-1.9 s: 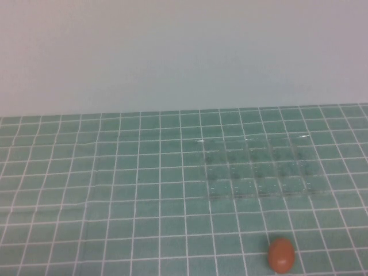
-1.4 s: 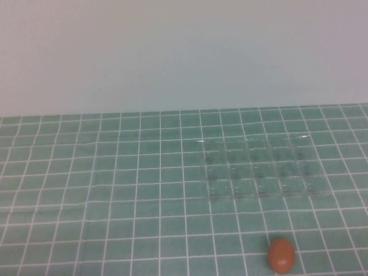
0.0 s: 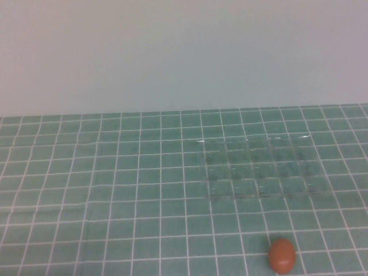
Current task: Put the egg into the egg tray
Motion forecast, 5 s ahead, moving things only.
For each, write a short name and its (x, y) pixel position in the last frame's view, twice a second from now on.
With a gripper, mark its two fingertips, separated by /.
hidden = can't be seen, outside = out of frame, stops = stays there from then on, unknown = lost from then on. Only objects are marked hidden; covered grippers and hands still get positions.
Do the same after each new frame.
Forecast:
brown egg: (282, 255) (282, 255) (282, 255) (282, 255) (282, 255) (282, 255) (280, 256) (275, 249) (256, 212) (236, 176) (218, 151)
robot's right gripper: outside outside (326, 242)/(327, 242) (290, 238)/(318, 240) (269, 249)/(304, 255) (269, 235)/(303, 243) (265, 248)/(297, 256) (263, 249)/(285, 251) (240, 201)/(257, 197) (223, 169)/(239, 163) (207, 158)/(223, 147)

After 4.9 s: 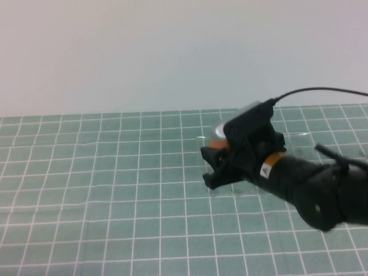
brown egg: (220, 147) (216, 164) (216, 177) (219, 181) (223, 181) stops
clear plastic egg tray: (259, 164) (259, 164) (261, 164) (264, 163) (266, 162) stops
robot's right gripper: (206, 150)/(223, 140) (203, 167)/(218, 153) (205, 185)/(218, 172) (209, 184)/(224, 171) (209, 184)/(228, 168) (220, 148)/(232, 139) (239, 152)/(239, 152) (253, 171)/(253, 171) (335, 142)/(335, 142) outside outside

